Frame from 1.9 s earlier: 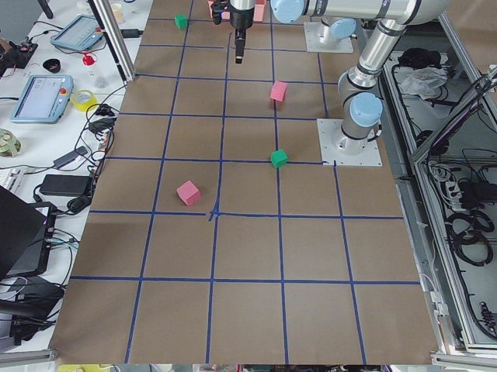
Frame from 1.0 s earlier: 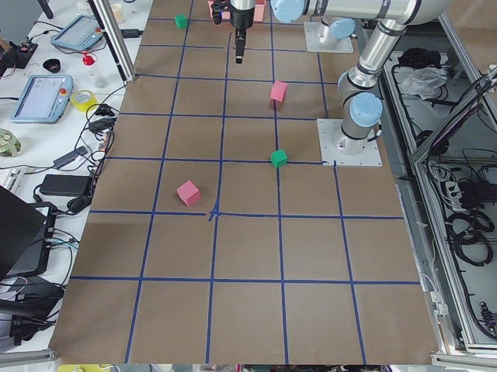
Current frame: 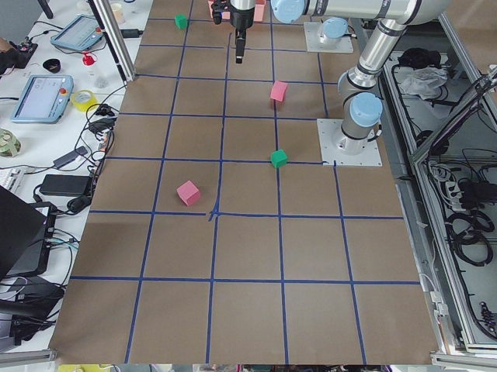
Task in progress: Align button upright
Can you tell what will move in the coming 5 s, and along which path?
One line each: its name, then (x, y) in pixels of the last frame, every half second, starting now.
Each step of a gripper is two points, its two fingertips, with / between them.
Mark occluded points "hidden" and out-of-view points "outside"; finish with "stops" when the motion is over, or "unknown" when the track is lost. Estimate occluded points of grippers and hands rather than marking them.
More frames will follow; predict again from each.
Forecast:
robot's right gripper: outside outside outside outside outside (238, 0)/outside (238, 2)/outside (239, 3)/outside (239, 4)/outside (239, 7)/outside (240, 9)/(240, 2)

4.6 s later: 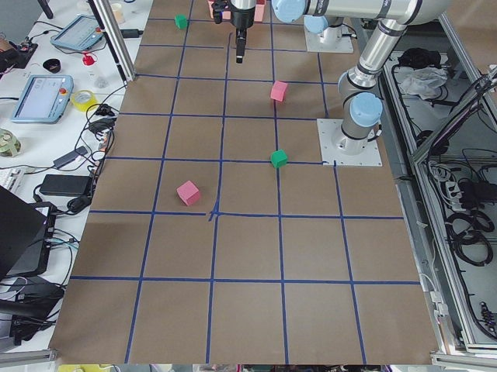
yellow-capped push button: hidden hidden hidden hidden hidden hidden hidden hidden (221, 55) (222, 63) (224, 76)
robot's right gripper: (239, 8)/(239, 0) (241, 10)/(241, 3) (242, 11)/(242, 4) (242, 9)/(242, 5) outside outside outside (221, 24)/(221, 20) (222, 56)/(223, 51) (225, 78)/(225, 73) (227, 83)/(227, 78)

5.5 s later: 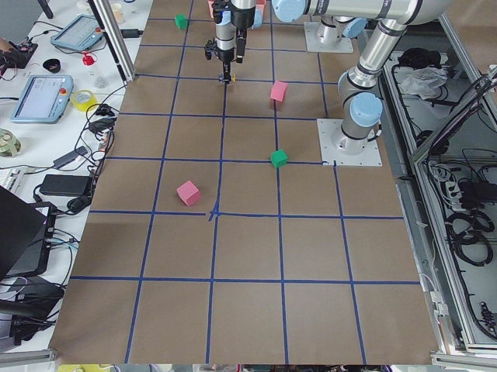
robot's left gripper: (239, 64)/(240, 49) (239, 64)/(240, 49) (239, 64)/(239, 49) (239, 64)/(239, 49) (237, 64)/(238, 49) (225, 64)/(226, 49) (220, 71)/(221, 56) (225, 75)/(227, 61) (231, 77)/(231, 63) (231, 80)/(231, 67) (231, 86)/(231, 75)
robot's right gripper: (228, 84)/(228, 79) (232, 85)/(232, 79) (232, 83)/(232, 75) (230, 67)/(230, 57) (233, 28)/(233, 17) outside outside stops

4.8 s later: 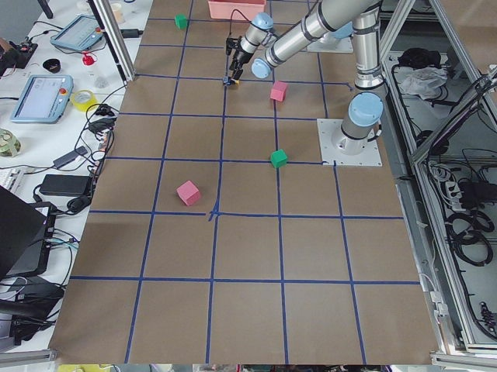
yellow-capped push button: (231, 81) (231, 81) (227, 78) (222, 74) (218, 71) (219, 69) (221, 68) (222, 69) (224, 71) stops
robot's left gripper: (231, 83)/(230, 71) (232, 89)/(232, 78) (234, 89)/(234, 80) (233, 83)/(233, 79) (223, 77)/(223, 73) (222, 75)/(221, 71) (227, 69)/(222, 65) (226, 69)/(221, 66) (230, 71)/(225, 68) (231, 70)/(226, 68) (233, 71)/(221, 65)

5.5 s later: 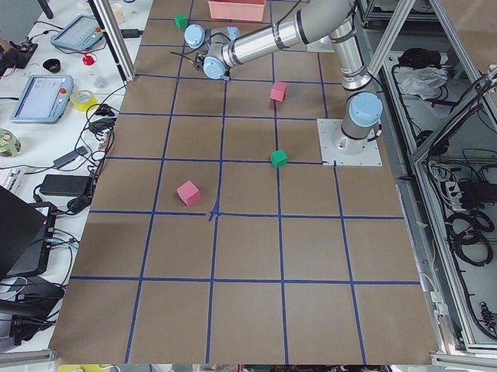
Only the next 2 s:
robot's left gripper: (225, 65)/(211, 54) (223, 51)/(211, 37) (231, 45)/(228, 29) (228, 47)/(231, 32) (227, 51)/(229, 36)

